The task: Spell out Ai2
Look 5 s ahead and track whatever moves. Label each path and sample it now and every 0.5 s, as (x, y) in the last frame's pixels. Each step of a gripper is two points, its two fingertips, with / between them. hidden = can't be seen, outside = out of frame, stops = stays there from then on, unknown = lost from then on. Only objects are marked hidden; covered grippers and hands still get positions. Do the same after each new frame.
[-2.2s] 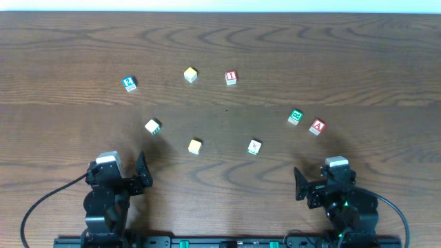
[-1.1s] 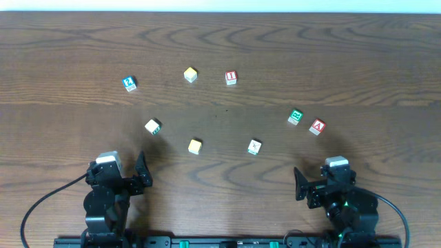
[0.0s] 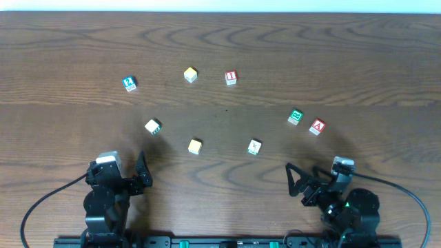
robot's right gripper: (288, 166)/(312, 168) (281, 161)/(290, 148) (261, 101)/(276, 95) (230, 57)/(259, 53) (224, 67)/(249, 63) (216, 79)/(239, 73) (221, 80)/(242, 74) (225, 78)/(238, 74) (228, 79)/(237, 76) (229, 76)/(236, 74) (237, 59)/(246, 56)

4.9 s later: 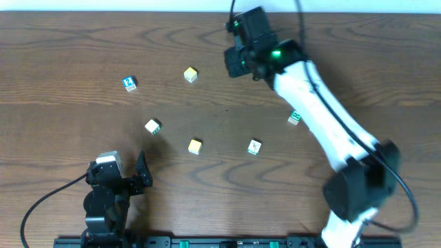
robot's right gripper: (232, 58)/(240, 56) (238, 77)/(247, 75) (216, 121)/(224, 121) (214, 116)/(222, 117) (210, 113)/(218, 112) (213, 112)/(220, 112) (230, 101)/(237, 101) (227, 105)/(234, 105) (224, 108)/(234, 108) (220, 106)/(234, 106) (224, 106)/(234, 105)

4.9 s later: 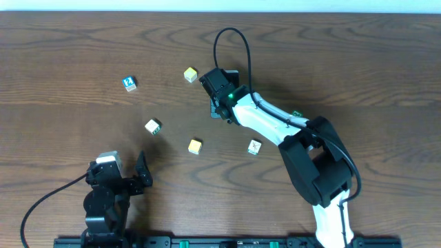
robot's right gripper: (224, 106)/(233, 105) (219, 104)/(240, 104) (242, 74)/(277, 72) (297, 115)/(331, 124) (312, 123)/(337, 134) (310, 121)/(330, 130) (314, 123)/(322, 127) (310, 115)/(318, 119) (226, 91)/(234, 91) (207, 103)/(215, 101) (209, 108)/(217, 105)

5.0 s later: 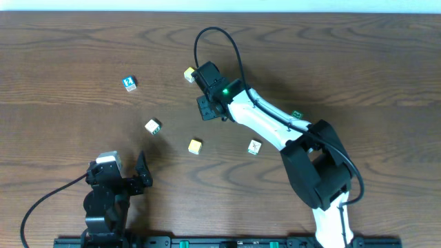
robot's left gripper: (108, 157)/(141, 153) (108, 157)/(141, 153) (108, 157)/(141, 153) (108, 157)/(141, 153) (108, 157)/(141, 153) (107, 156)/(140, 152) (107, 153)/(139, 148) (90, 119)/(126, 111) (109, 71)/(140, 68) (112, 82)/(140, 72) (118, 81)/(138, 71)
robot's right gripper: (209, 108)/(217, 106) (212, 109)/(220, 107) (213, 108)/(221, 106) (210, 108)/(223, 105) (196, 80)/(214, 75) (255, 64)/(282, 56) (284, 112)/(313, 104) (281, 102)/(313, 94) (283, 101)/(317, 93) stops

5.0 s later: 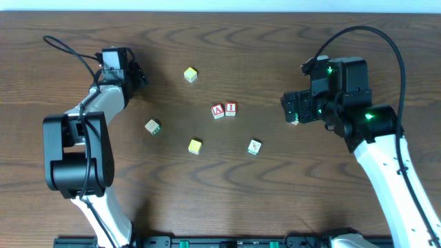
robot's left gripper: (118, 82)/(138, 71) (121, 84)/(136, 75) (124, 85)/(134, 79) (124, 80)/(131, 76) (171, 61)/(180, 60) (255, 93)/(263, 94) (247, 104)/(255, 104) (245, 109)/(252, 108) (240, 108)/(251, 107) (240, 108)/(251, 107) (243, 79)/(255, 78)
robot's right gripper: (283, 100)/(317, 93) (283, 98)/(317, 91) (283, 97)/(317, 90) (283, 95)/(317, 88) (310, 83)/(349, 80) (343, 84)/(390, 84) (342, 84)/(388, 84) (341, 84)/(386, 84) (340, 84)/(386, 84) (339, 84)/(385, 84) (336, 82)/(376, 82)

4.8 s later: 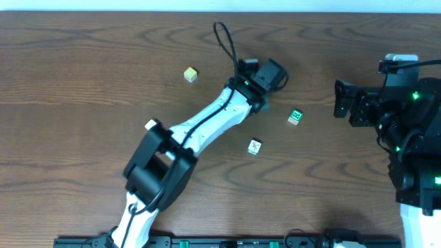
robot's left gripper: (245, 97)/(257, 96) (189, 77)/(190, 76) (200, 109)/(201, 109) (203, 108)/(203, 108) (204, 109)/(205, 109) (207, 109)/(207, 109) (212, 108)/(212, 107) (213, 105)/(213, 104) (215, 102)/(216, 102) (213, 101)/(214, 101) (202, 97)/(203, 97)
robot's right gripper: (337, 82)/(382, 82) (319, 77)/(319, 77) (265, 95)/(265, 95) (256, 103)/(256, 103) (255, 106)/(255, 106) (251, 109)/(251, 109) (249, 106)/(249, 106) (246, 105)/(246, 105) (246, 105)/(246, 105) (247, 108)/(247, 108) (247, 110)/(247, 110)

